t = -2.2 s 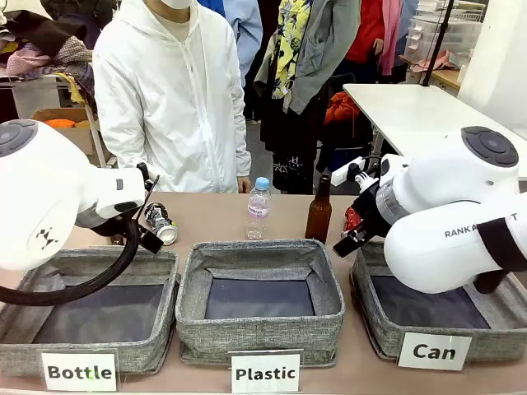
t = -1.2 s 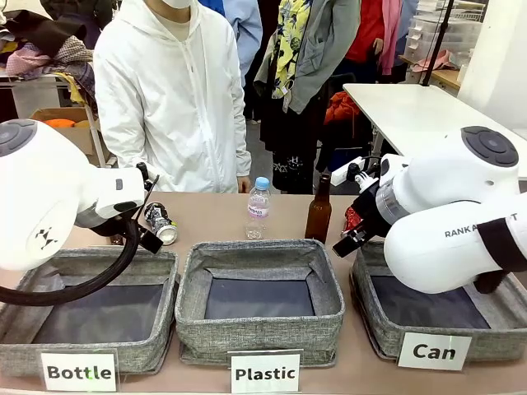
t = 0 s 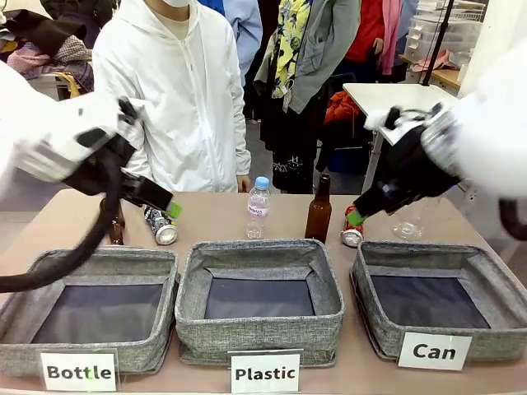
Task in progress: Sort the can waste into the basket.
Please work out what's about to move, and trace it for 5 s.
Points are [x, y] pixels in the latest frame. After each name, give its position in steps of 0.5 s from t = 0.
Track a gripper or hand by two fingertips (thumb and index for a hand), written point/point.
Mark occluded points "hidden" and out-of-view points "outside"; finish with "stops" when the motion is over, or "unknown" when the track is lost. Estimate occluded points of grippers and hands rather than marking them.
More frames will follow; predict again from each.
large clear plastic bottle: [421, 197] [421, 197] [421, 197] [421, 197] [421, 197] [421, 197] [417, 190] [413, 183] [367, 161] [260, 118] [221, 132]
hand on the left: outside outside outside outside outside outside outside outside outside [224, 127]/[233, 133] [212, 130]/[211, 144]
hand on the right: [240, 192]/[245, 194] [240, 192]/[246, 194] [241, 191]/[247, 194] [244, 189]/[249, 192] [253, 186]/[258, 188] [284, 171]/[291, 170] [331, 167]/[346, 162] [378, 162]/[401, 154] [364, 147]/[392, 139] [260, 115]/[286, 114] [231, 132]/[249, 134]
robot's left gripper: [178, 212]/[146, 201] [48, 135]/[37, 144] outside outside outside stops
robot's right gripper: [388, 212]/[354, 220] [469, 165]/[447, 145] outside outside outside outside/[511, 168] [434, 190]/[398, 181] [490, 189]/[450, 180] outside outside outside/[524, 206]

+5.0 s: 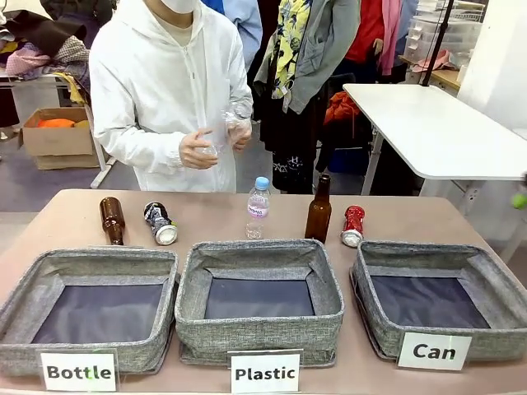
crushed red can: [353, 225] [353, 225] [353, 225] [353, 225] [353, 225] [354, 225] [354, 224] [360, 219] [395, 196] [445, 193] [445, 205]
large clear plastic bottle: [221, 132] [238, 199] [254, 265] [261, 292] stops
brown glass bottle: [319, 211] [319, 211] [319, 211] [319, 211] [319, 211] [319, 211] [319, 211] [319, 211] [319, 211] [318, 209] [315, 195]
hand on the left: [212, 130]/[211, 144] [227, 181]/[220, 194] [243, 233]/[230, 245] [233, 223]/[224, 233] [206, 173]/[209, 179] [192, 143]/[201, 147] [198, 143]/[206, 148] [203, 144]/[210, 148] [206, 144]/[213, 148] [205, 146]/[210, 150] [205, 148]/[210, 153]
hand on the right: [231, 132]/[249, 134] [228, 132]/[238, 137] [224, 133]/[227, 139] outside outside outside outside [239, 192]/[244, 193] [253, 190]/[261, 189] [284, 188]/[296, 186] [292, 185]/[309, 187]
robot's right gripper: outside/[524, 206] [460, 191]/[417, 187] [455, 190]/[412, 188] [426, 195]/[386, 190] [391, 208]/[356, 201] [378, 226]/[346, 218] [361, 231]/[356, 230] [366, 230]/[355, 227] [398, 203]/[390, 202] [442, 202]/[434, 204] [438, 217]/[437, 223]

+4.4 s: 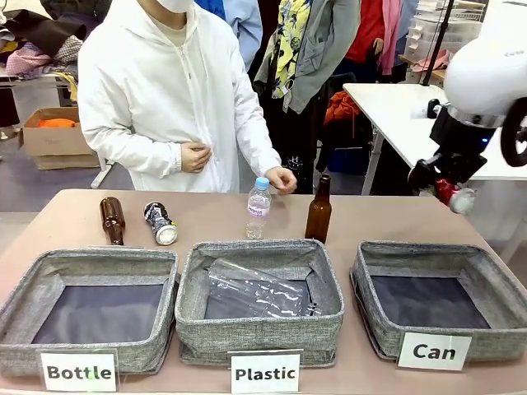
crushed red can: [445, 191] [445, 203] [445, 215] [445, 219] [427, 251] [408, 282] stops
brown glass bottle: [319, 211] [315, 198] [312, 184] [267, 160] [216, 150] [159, 196] [111, 281] [106, 304] [99, 306] [81, 309] [78, 310]
hand on the left: [205, 146]/[210, 150] [205, 148]/[210, 153] [205, 150]/[211, 156] [214, 148]/[221, 163] [201, 144]/[208, 167] [161, 182]/[151, 208] [124, 260]/[92, 290] [138, 230]/[117, 254] [184, 149]/[184, 163] [202, 133]/[206, 143] [202, 134]/[206, 143]
hand on the right: [282, 188]/[293, 185] [290, 185]/[307, 187] [298, 182]/[320, 189] [256, 154]/[276, 167] [220, 143]/[226, 156] [199, 145]/[193, 158] [189, 146]/[186, 163] [186, 149]/[184, 167] [203, 177]/[207, 187] [227, 194]/[233, 197] [231, 194]/[239, 197]
robot's right gripper: [438, 197]/[429, 198] [439, 218]/[437, 224] [433, 222]/[434, 228] [435, 226]/[439, 240] [435, 221]/[439, 236] [438, 216]/[443, 237] [433, 209]/[430, 209] [435, 188]/[435, 152] [432, 192]/[431, 157] stops

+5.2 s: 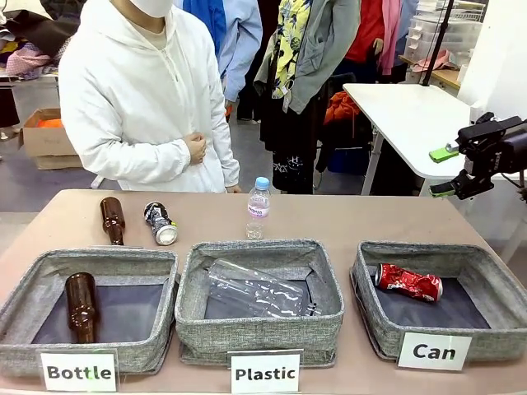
small water bottle with blue cap: [258, 209] [258, 209] [258, 209] [256, 209] [265, 216] [277, 235] [287, 279] [276, 278] stops
hand on the left: [202, 135]/[206, 143] [210, 133]/[214, 141] [211, 133]/[216, 142] [210, 135]/[216, 144] [207, 139]/[214, 148] [204, 142]/[212, 151] [203, 142]/[212, 151] [203, 139]/[212, 147] [202, 138]/[210, 146] [205, 140]/[214, 148] [184, 160]/[189, 168]
hand on the right: [230, 195]/[238, 197] [246, 189]/[254, 188] [253, 172]/[270, 175] [248, 186]/[269, 199] [258, 194]/[280, 211] [271, 199]/[294, 219] [267, 203]/[290, 221] [236, 194]/[242, 201] outside [245, 195]/[249, 197] [236, 196]/[240, 198]
robot's left gripper: outside outside [9, 145]/outside [53, 155]/[11, 157] [86, 167]/[49, 171] [131, 187]/[98, 192] [56, 182]/[27, 191] [87, 188]/[57, 195] [148, 193]/[114, 196] [154, 194]/[119, 195] [166, 187]/[130, 200]

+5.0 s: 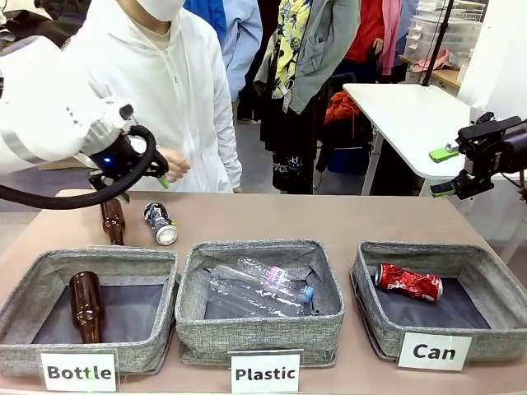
brown glass bottle: [113, 221] [113, 221] [113, 203] [114, 206] [121, 272] [128, 299] stops
hand on the left: [184, 160]/[189, 168] [124, 216]/[113, 227] [126, 200]/[115, 207] [129, 204]/[116, 210] [136, 265]/[119, 283] [152, 264]/[144, 287] [215, 163]/[222, 172] [210, 138]/[217, 146] [212, 136]/[220, 144] [209, 137]/[216, 145] [216, 141]/[221, 149]
robot's left gripper: [166, 187]/[130, 200] [176, 198]/[139, 209] [42, 184]/[8, 203] outside outside outside outside outside outside outside [89, 183]/[62, 202]

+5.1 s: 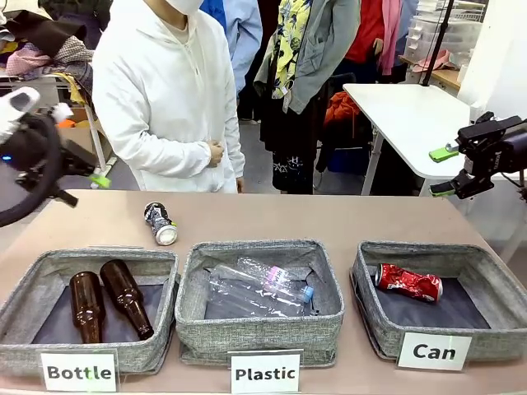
crushed black can: [161, 224] [161, 224] [161, 224] [161, 224] [161, 224] [160, 223] [156, 219] [133, 211] [81, 228] [29, 244] [22, 239]
robot's left gripper: [106, 187]/[77, 203] [155, 197]/[122, 209] [174, 203]/[141, 217] [179, 208]/[147, 221] [176, 219]/[144, 229] [164, 226]/[159, 228] [167, 224]/[153, 229] [151, 206]/[138, 210] [84, 228]/[73, 231] [14, 270]/[15, 261] [16, 278]/[18, 270]

